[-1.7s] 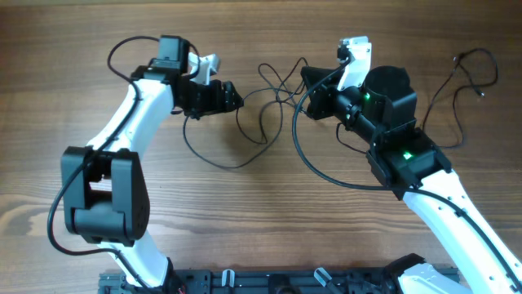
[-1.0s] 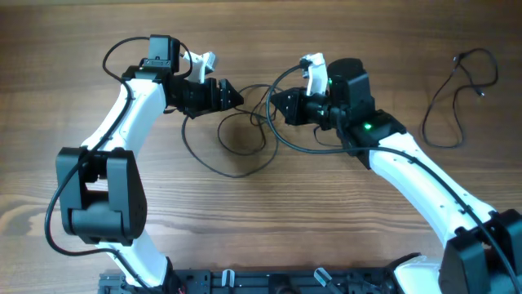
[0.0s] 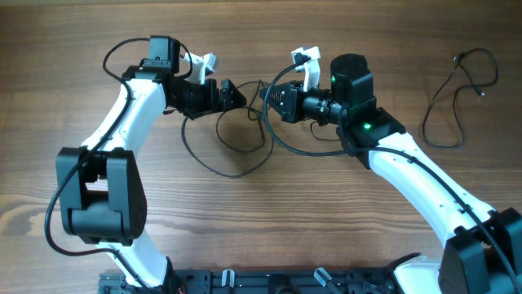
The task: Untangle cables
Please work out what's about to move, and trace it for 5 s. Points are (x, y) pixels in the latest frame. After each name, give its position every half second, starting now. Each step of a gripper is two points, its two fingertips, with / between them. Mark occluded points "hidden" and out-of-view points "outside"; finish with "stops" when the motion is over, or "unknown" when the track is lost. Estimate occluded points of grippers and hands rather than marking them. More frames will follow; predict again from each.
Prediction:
thin black cable: (275, 118) (280, 116) (277, 113) (279, 110) (280, 108) (277, 108) (273, 109) (273, 111) (273, 112) (277, 111) (286, 109)
robot's left gripper: (222, 108)/(245, 102) (241, 120)/(250, 106) (234, 95)/(249, 74) (223, 81)/(230, 57) (253, 109)/(261, 95) (235, 110)/(235, 110) (216, 111)/(219, 108) (209, 109)/(211, 107) (210, 107)/(213, 105) (234, 103)/(245, 90) (248, 94)/(258, 76)
robot's right gripper: (262, 94)/(262, 94) (265, 89)/(265, 89) (269, 84)/(269, 84) (278, 85)/(278, 85) (273, 79)/(273, 79) (272, 80)/(272, 80) (270, 86)/(270, 86) (290, 106)/(290, 106) (277, 105)/(296, 108) (278, 93)/(297, 97) (297, 86)/(306, 89)

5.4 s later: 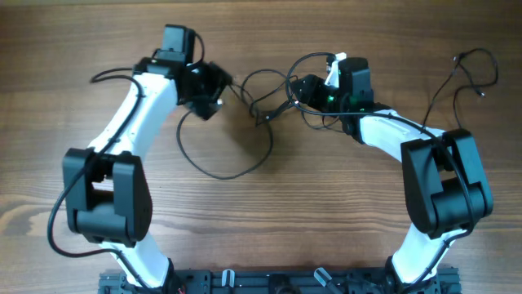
robot's left gripper: (221, 105)/(235, 82) (222, 78)/(236, 55) (268, 98)/(282, 82) (262, 109)/(275, 94) (275, 115)/(284, 104) (276, 120)/(286, 104) (274, 120)/(281, 104) (271, 119)/(278, 102) (276, 116)/(282, 103) (273, 112)/(276, 104) (273, 112)/(276, 104)

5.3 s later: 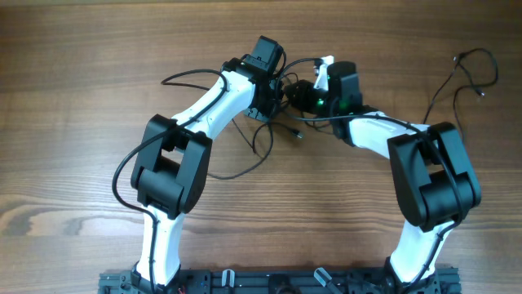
thick black cable: (237, 127) (238, 124) (240, 121) (242, 117) (242, 117) (241, 117) (240, 118) (240, 122) (242, 129) (248, 128) (253, 120)
thin black cable: (282, 116) (278, 114) (273, 101) (267, 86) (260, 86) (255, 102) (252, 112) (260, 111) (283, 111) (316, 107) (328, 89)
robot's left gripper: (273, 112)/(276, 104) (273, 107)/(273, 107) (272, 93)/(272, 93) (238, 42)/(238, 42) (217, 32)/(217, 32) (204, 80)/(204, 80) (208, 101)/(232, 89) (197, 100)/(226, 89) (181, 108)/(211, 93) stops
robot's right gripper: (285, 90)/(291, 92) (286, 92)/(286, 92) (286, 92)/(286, 92) (286, 92)/(286, 92) (286, 92)/(286, 92) (286, 93)/(286, 93) (290, 95)/(290, 96) (288, 94)/(288, 94) (312, 92)/(312, 92) (324, 65)/(325, 65) (328, 2)/(328, 2)

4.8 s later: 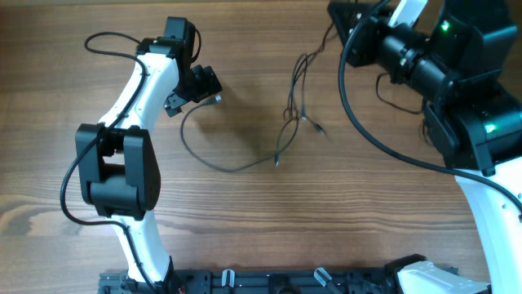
thick black cable: (253, 123) (253, 116) (251, 113) (251, 113) (251, 113) (251, 113) (251, 113) (251, 113) (235, 125) (232, 114) (253, 82)
thin black cable: (334, 94) (318, 82) (310, 90) (300, 112) (305, 116) (299, 116) (299, 116) (299, 117) (297, 118) (297, 119) (286, 127)
robot's left gripper: (182, 109)/(214, 93) (182, 109)/(214, 92) (181, 109)/(214, 92) (153, 113)/(182, 90) stops
robot's right gripper: (330, 3)/(330, 3) (316, 54)/(316, 54) (307, 100)/(330, 104) (260, 132)/(295, 129) (288, 96)/(331, 93) (218, 101)/(252, 82) (228, 97)/(259, 78) (246, 100)/(262, 91) (239, 115)/(239, 114) (238, 75)/(238, 75) outside

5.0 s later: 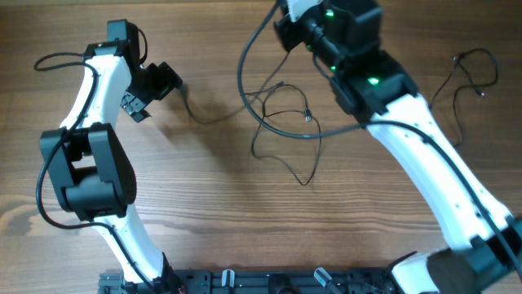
thick black cable: (253, 82) (238, 94) (227, 127) (216, 131) (212, 137) (211, 143) (210, 149) stops
robot's left gripper: (151, 114)/(178, 89) (151, 114)/(178, 89) (151, 114)/(178, 89) (151, 114)/(178, 89) (151, 114)/(178, 89) (151, 114)/(178, 89) (134, 120)/(159, 93) (128, 126)/(150, 96) stops
robot's right gripper: outside (253, 37)/(253, 37) (222, 111)/(223, 110) (210, 142)/(230, 115) (196, 152)/(213, 129) (200, 117)/(218, 111) (163, 125)/(197, 108) (168, 118)/(198, 105) (178, 124)/(203, 111) (189, 136)/(212, 120) (176, 137)/(200, 119)

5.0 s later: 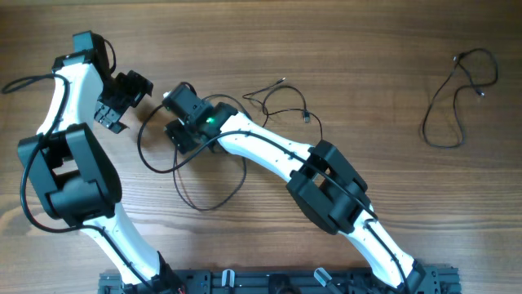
thick black cable: (210, 151) (210, 151) (210, 151) (211, 150) (217, 159) (221, 166) (222, 167) (223, 166) (224, 165) (227, 170) (230, 176)
robot's right gripper: (176, 137)/(200, 119) (175, 134)/(198, 113) (176, 131)/(197, 108) (186, 123)/(208, 102) (199, 137)/(211, 126) (209, 151)/(225, 138) (197, 143)/(217, 131) (202, 140)/(214, 130) (205, 139)/(205, 139) (201, 154)/(208, 146) (190, 153)/(194, 147)

